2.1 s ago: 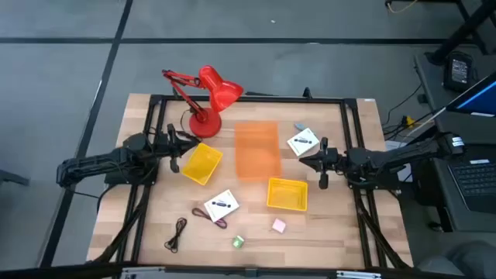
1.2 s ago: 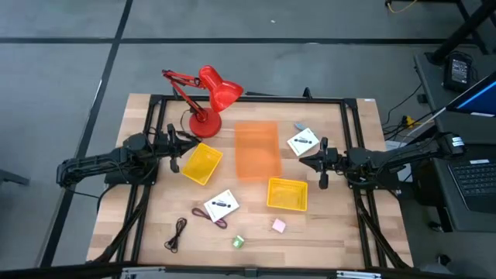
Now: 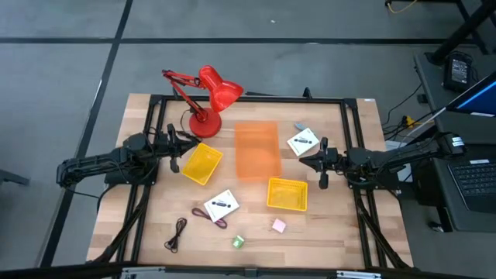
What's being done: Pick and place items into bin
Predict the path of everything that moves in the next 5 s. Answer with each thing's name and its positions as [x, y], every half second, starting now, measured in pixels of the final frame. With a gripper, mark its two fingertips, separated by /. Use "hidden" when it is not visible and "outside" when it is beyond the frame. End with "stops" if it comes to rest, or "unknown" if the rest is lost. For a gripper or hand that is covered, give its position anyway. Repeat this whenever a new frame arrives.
robot's right gripper: [300, 159]/[300, 159] [300, 159]/[300, 159] [300, 159]/[300, 159] [300, 159]/[300, 159] [300, 159]/[300, 159] [300, 159]/[300, 159] [300, 159]/[300, 159] [301, 156]/[301, 156] [301, 157]/[301, 157] [298, 154]/[298, 154] [298, 149]/[298, 149]

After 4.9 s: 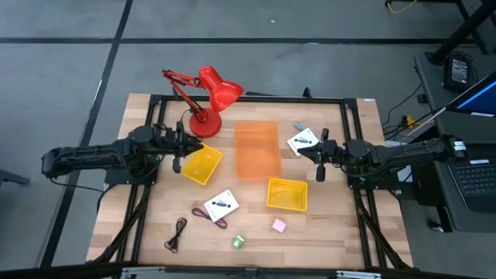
robot's left gripper: [205, 147]/[205, 147] [209, 157]/[209, 157] [209, 164]/[209, 164] [209, 167]/[209, 167] [212, 174]/[212, 174] [221, 191]/[221, 191] [234, 213]/[234, 213] [233, 226]/[233, 226] [233, 233]/[233, 233] [225, 225]/[225, 225] [226, 224]/[227, 226]
robot's right gripper: [298, 150]/[298, 150] [298, 150]/[298, 150] [298, 150]/[298, 150] [298, 150]/[298, 150] [298, 150]/[298, 150] [298, 151]/[298, 151] [298, 157]/[298, 156] [298, 166]/[298, 166] stops

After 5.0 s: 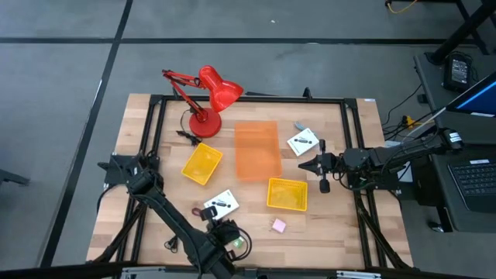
robot's left gripper: [226, 224]/[227, 226] [231, 221]/[233, 230] [233, 218]/[234, 226] [234, 216]/[235, 224] [228, 214]/[231, 222] [222, 219]/[225, 225] [226, 217]/[228, 225] [231, 214]/[232, 221] [234, 214]/[235, 221] [233, 212]/[234, 220] [231, 209]/[231, 216]

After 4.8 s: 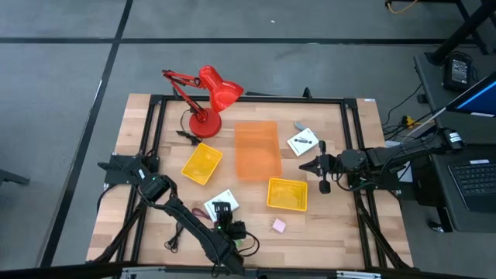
robot's left gripper: [230, 210]/[231, 217] [230, 209]/[230, 216] [228, 208]/[228, 215] [225, 205]/[225, 212] [226, 206]/[226, 213] [229, 205]/[231, 211] [212, 208]/[217, 214] [197, 204]/[202, 209] [199, 204]/[203, 208] stops

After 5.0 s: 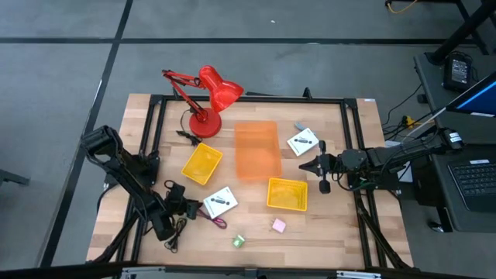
robot's left gripper: [199, 202]/[203, 204] [201, 202]/[204, 203] [202, 200]/[206, 202] [204, 202]/[208, 203] [207, 201]/[211, 203] [209, 203]/[213, 204] [210, 204]/[214, 206] [210, 204]/[214, 207] [210, 197]/[213, 201] [211, 190]/[213, 196] [211, 194]/[213, 200]
robot's right gripper: [299, 167]/[299, 167] [299, 167]/[299, 167] [299, 167]/[299, 167] [299, 167]/[299, 167] [299, 167]/[299, 167] [299, 167]/[299, 167] [299, 167]/[299, 167] [299, 167]/[299, 167] [299, 166]/[299, 166] [292, 171]/[292, 171] [267, 187]/[267, 187]

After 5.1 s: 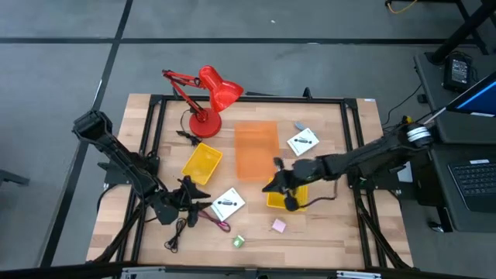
white printed box: [227, 204] [227, 204] [227, 204] [227, 204] [226, 205] [224, 206] [222, 208] [222, 208] [222, 208] [222, 210] [222, 212]
robot's left gripper: [211, 198]/[213, 204] [208, 207]/[208, 215] [203, 210]/[202, 218] [202, 210]/[202, 217] [202, 210]/[202, 217] [199, 203]/[200, 210] [199, 198]/[203, 204] [204, 205]/[208, 211] [204, 206]/[208, 211] [208, 209]/[213, 214] [213, 211]/[216, 216]
robot's right gripper: [262, 191]/[262, 191] [245, 204]/[245, 204] [240, 204]/[240, 204] [242, 203]/[242, 203] [242, 205]/[242, 205] [240, 206]/[240, 206] stops

